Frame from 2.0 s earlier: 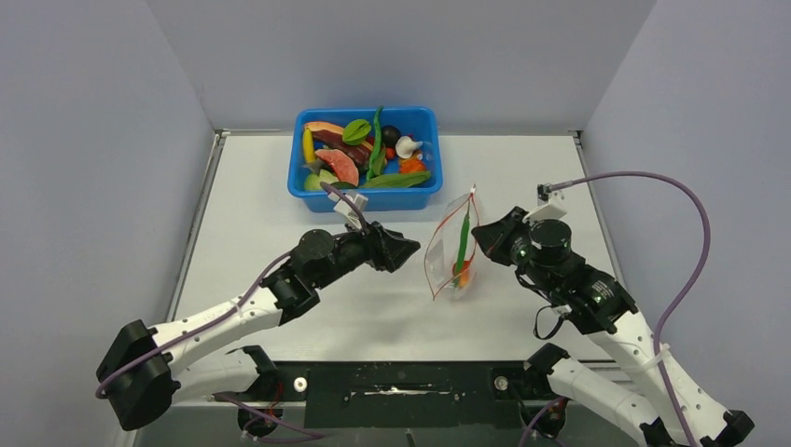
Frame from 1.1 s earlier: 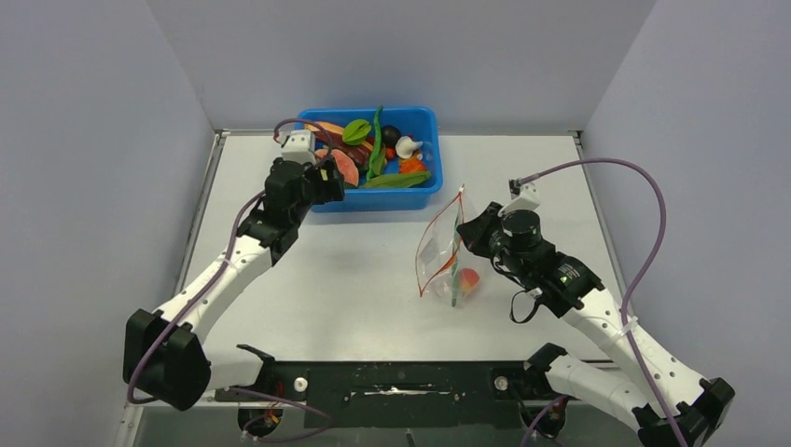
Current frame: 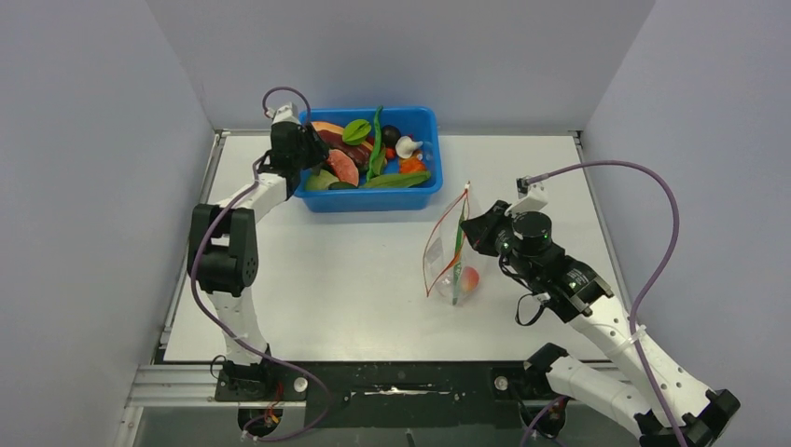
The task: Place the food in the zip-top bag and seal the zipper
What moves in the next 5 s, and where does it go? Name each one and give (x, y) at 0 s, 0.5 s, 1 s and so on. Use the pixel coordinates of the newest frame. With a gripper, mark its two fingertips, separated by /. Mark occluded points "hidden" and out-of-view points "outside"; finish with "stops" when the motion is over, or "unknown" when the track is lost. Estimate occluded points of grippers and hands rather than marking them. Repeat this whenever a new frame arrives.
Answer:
clear zip-top bag with red zipper: (452, 251) (452, 251) (452, 251) (453, 251) (453, 251) (454, 251) (456, 249) (451, 248) (432, 249) (415, 249) (409, 249)
watermelon slice: (340, 165) (340, 165) (341, 165) (342, 165) (342, 165) (342, 162) (338, 157) (323, 150) (325, 176) (329, 202) (351, 216)
orange-red peach: (468, 278) (467, 278) (467, 278) (468, 278) (468, 278) (468, 278) (467, 277) (465, 274) (444, 277) (426, 279) (423, 278)
long green bean pod: (459, 253) (459, 252) (459, 252) (459, 252) (459, 252) (460, 252) (460, 250) (455, 249) (435, 251) (417, 252) (412, 253)
robot's left gripper: (315, 151)/(325, 147) (315, 153)/(327, 148) (319, 153)/(332, 148) (326, 149)/(331, 147) (330, 148)/(332, 147) (328, 142)/(330, 142) (321, 132)/(324, 131) (304, 123)/(307, 122) (292, 140)/(295, 140) (308, 174)/(310, 174) (325, 186)/(327, 187)
robot's right gripper: (465, 223)/(465, 223) (465, 224)/(465, 224) (465, 224)/(465, 224) (465, 223)/(465, 223) (465, 223)/(465, 223) (469, 225)/(469, 225) (472, 225)/(472, 225) (462, 224)/(462, 224) (447, 224)/(447, 224) (429, 225)/(429, 225) (422, 219)/(422, 219)

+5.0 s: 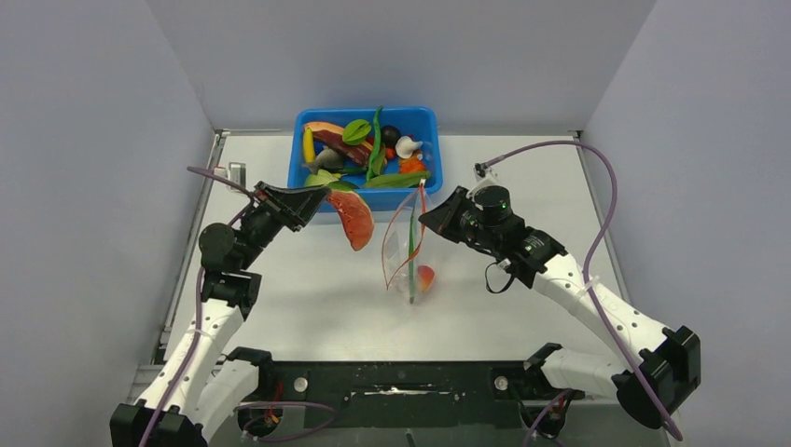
clear zip-top bag with red zipper: (409, 249) (409, 246) (409, 236) (400, 234) (397, 237) (396, 236) (395, 234) (394, 231) (397, 230) (392, 235) (387, 241)
watermelon slice: (352, 217) (382, 226) (386, 224) (392, 230) (393, 234) (394, 241) (398, 242) (395, 243) (392, 244) (385, 248) (379, 252)
orange-red peach: (423, 278) (424, 275) (428, 260) (415, 261) (416, 265) (418, 265) (418, 264) (417, 260) (424, 259) (410, 269) (397, 278)
long green bean pod: (412, 253) (412, 253) (416, 245) (405, 248) (405, 252) (404, 252) (404, 250) (404, 245) (409, 245) (400, 253) (392, 261)
robot's left gripper: (326, 186)/(327, 187) (361, 196)/(362, 196) (364, 192)/(365, 193) (372, 198)/(374, 199) (382, 206)/(384, 207) (386, 214)/(388, 216) (390, 214)/(392, 215) (387, 212)/(390, 214) (385, 214)/(387, 215) (384, 218)/(390, 220) (370, 209)/(384, 213)
robot's right gripper: (422, 219)/(422, 219) (417, 216)/(417, 216) (417, 210)/(417, 210) (409, 208)/(409, 208) (402, 210)/(402, 210) (398, 208)/(398, 208) (393, 210)/(393, 210) (391, 211)/(391, 211) (391, 212)/(391, 212) (392, 213)/(392, 213) (402, 217)/(402, 217)

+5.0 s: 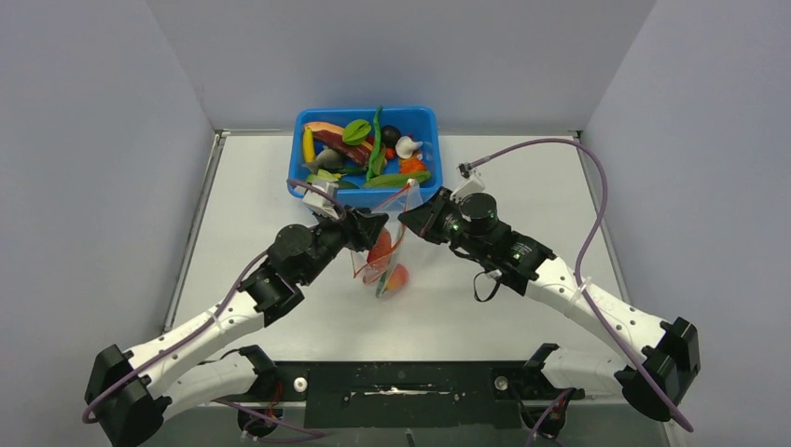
clear zip-top bag with red zipper: (387, 241) (392, 243) (395, 240) (404, 230) (432, 241) (452, 244) (443, 249) (441, 245) stops
watermelon slice: (378, 252) (383, 250) (387, 248) (396, 243) (429, 253) (458, 258) (443, 261) stops
orange-red peach: (397, 278) (400, 279) (388, 272) (388, 262) (427, 264) (459, 267) (447, 271) (445, 270) (449, 272) stops
long green bean pod: (392, 261) (397, 261) (403, 244) (415, 232) (441, 253) (470, 254) (456, 251) stops
robot's left gripper: (371, 209)/(385, 213) (357, 212)/(378, 220) (379, 222)/(379, 222) (387, 214)/(387, 214) (380, 213)/(397, 221) (346, 192)/(372, 197) (313, 173)/(331, 171) (306, 167)/(317, 161) (306, 170)/(316, 163) (315, 164)/(320, 161) (319, 159)/(319, 159)
robot's right gripper: (402, 217)/(402, 217) (409, 220)/(409, 220) (420, 220)/(420, 220) (443, 211)/(443, 211) (453, 218)/(453, 218) (466, 213)/(466, 213) (460, 223)/(460, 223) (454, 216)/(454, 216) stops

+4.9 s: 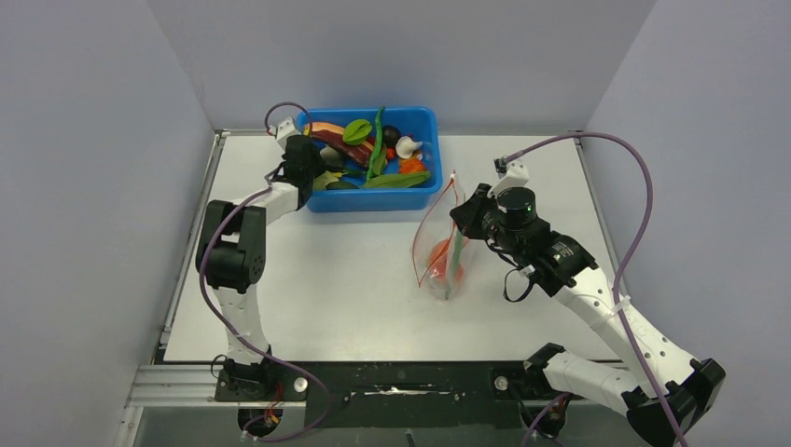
grey toy fish: (328, 158) (321, 153) (317, 149) (321, 137) (336, 148) (351, 174) (363, 190) (385, 196) (391, 198) (387, 201) (397, 206)
robot's left gripper: (319, 159)/(319, 159) (316, 150)/(316, 150) (314, 147)/(314, 147) (312, 137)/(312, 137) (323, 149)/(323, 149) (336, 171)/(336, 171) (341, 185)/(341, 185) (357, 189)/(357, 189) (363, 192)/(363, 192) (363, 197)/(363, 197) (370, 203)/(370, 203)
robot's right gripper: (454, 212)/(454, 212) (452, 212)/(452, 212) (451, 212)/(451, 212) (449, 212)/(449, 212) (447, 214)/(447, 214) (448, 212)/(448, 212) (439, 209)/(439, 209) (438, 209)/(438, 209) (438, 205)/(438, 205) (438, 205)/(438, 205) (446, 205)/(446, 205)

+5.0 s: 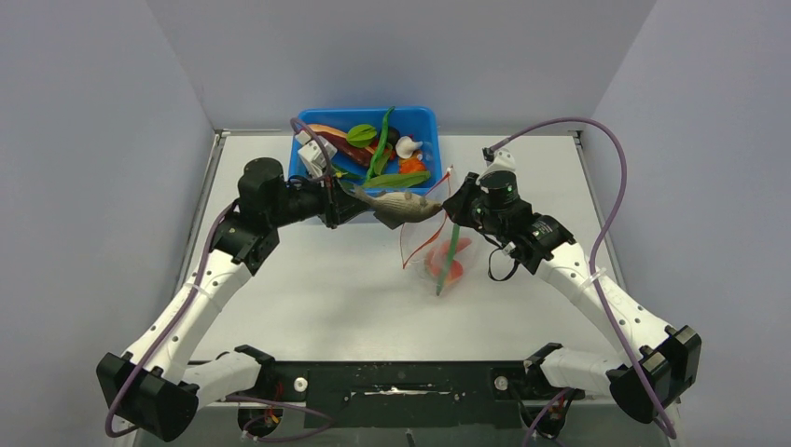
clear zip-top bag with red zipper: (438, 238) (437, 238) (436, 238) (431, 241) (424, 243) (419, 244) (415, 244) (412, 241) stops
watermelon slice: (447, 254) (447, 254) (447, 254) (441, 253) (428, 259) (427, 261) (426, 260) (423, 257) (421, 254) stops
grey toy fish: (398, 206) (394, 213) (389, 220) (401, 227) (413, 230) (410, 240) (408, 247) (407, 245) stops
orange-red peach: (451, 273) (450, 273) (450, 273) (447, 270) (429, 266) (439, 267) (444, 267) (441, 264) (437, 261) (433, 263) (421, 264)
long green bean pod: (449, 256) (448, 256) (447, 256) (444, 256) (440, 257) (436, 257) (432, 255) (428, 248) (424, 243) (424, 244) (419, 239)
robot's left gripper: (371, 204)/(371, 204) (371, 206)/(371, 206) (370, 211)/(370, 211) (382, 216)/(382, 216) (399, 214)/(399, 214) (406, 219)/(406, 219) (407, 214)/(407, 214) (380, 196)/(397, 203) (371, 221)/(388, 230) (364, 227)/(384, 235) (387, 231)/(387, 231)
robot's right gripper: (446, 205)/(446, 205) (446, 204)/(446, 204) (443, 205)/(443, 205) (431, 208)/(431, 208) (424, 211)/(424, 211) (420, 210)/(420, 210) (419, 209)/(419, 209) (420, 208)/(420, 208) (429, 205)/(429, 205) (431, 204)/(431, 204) (438, 210)/(438, 210)

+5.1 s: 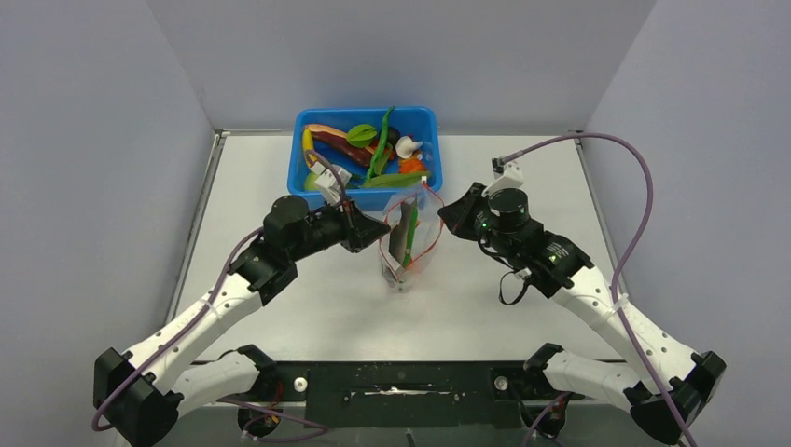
clear zip-top bag with red zipper: (410, 233) (419, 244) (427, 253) stops
watermelon slice: (407, 251) (420, 263) (432, 273) stops
grey toy fish: (400, 238) (415, 246) (428, 253) stops
orange-red peach: (408, 264) (428, 274) (445, 283) stops
long green bean pod: (412, 232) (429, 249) (445, 264) stops
robot's left gripper: (390, 226)/(390, 226) (397, 224)/(397, 224) (407, 242)/(407, 242) (395, 230)/(405, 234) (362, 197)/(386, 204) (311, 160)/(330, 160) (301, 150)/(314, 150) (305, 120)/(315, 120) (303, 132)/(313, 133) stops
robot's right gripper: (443, 211)/(443, 211) (446, 212)/(446, 212) (450, 225)/(450, 225) (452, 223)/(452, 223) stops

